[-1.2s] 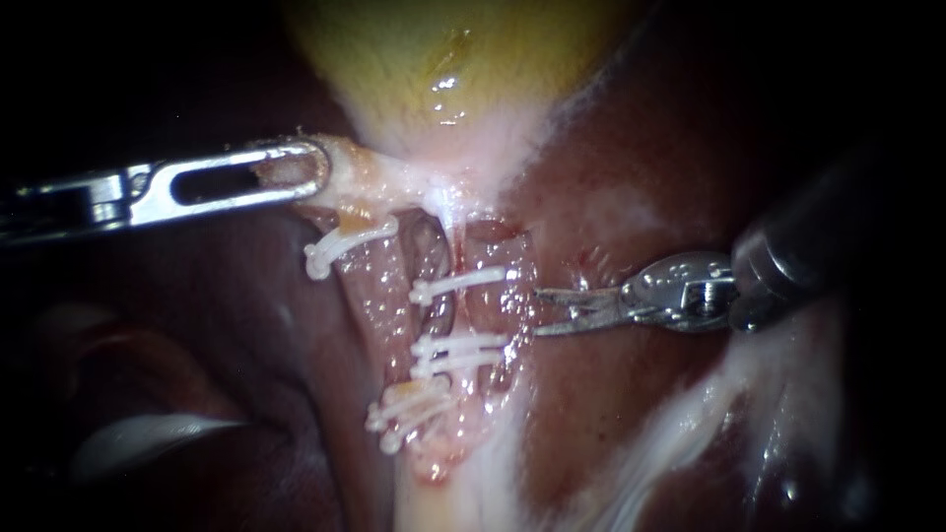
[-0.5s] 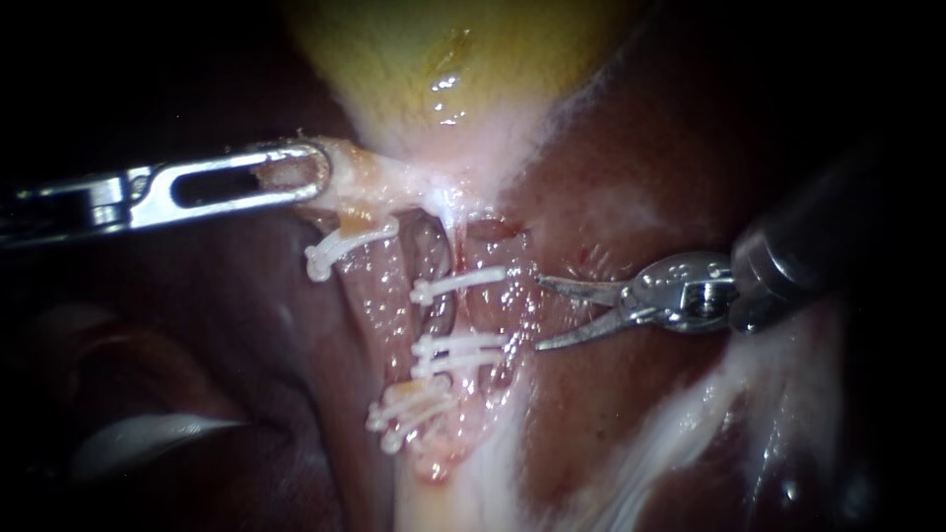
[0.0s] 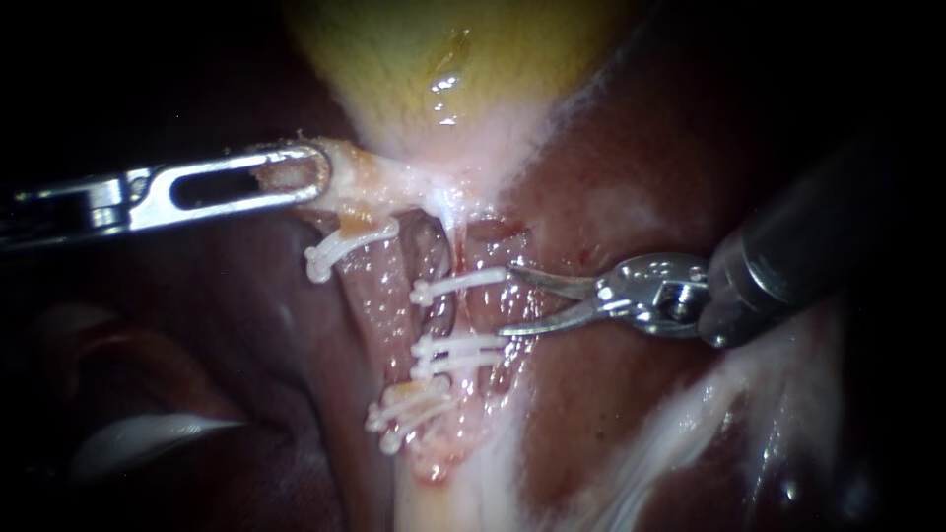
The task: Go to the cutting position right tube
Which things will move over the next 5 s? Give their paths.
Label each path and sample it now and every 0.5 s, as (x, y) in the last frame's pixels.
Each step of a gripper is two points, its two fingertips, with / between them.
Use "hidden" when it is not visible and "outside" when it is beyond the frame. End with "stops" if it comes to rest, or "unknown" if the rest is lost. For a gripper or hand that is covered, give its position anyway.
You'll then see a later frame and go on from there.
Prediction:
thin reddish tube with white clips: (461, 310) (460, 311) (458, 313) (454, 314) (449, 315) (446, 317) (438, 317) (431, 316) stops
right gripper: (507, 266)/(498, 332) (488, 284)/(462, 337) (471, 293)/(445, 343) (455, 299)/(431, 348) (442, 305)/(415, 351) (418, 309)/(410, 363) (387, 310)/(398, 371) (367, 306)/(380, 370) (353, 301)/(364, 365) stops

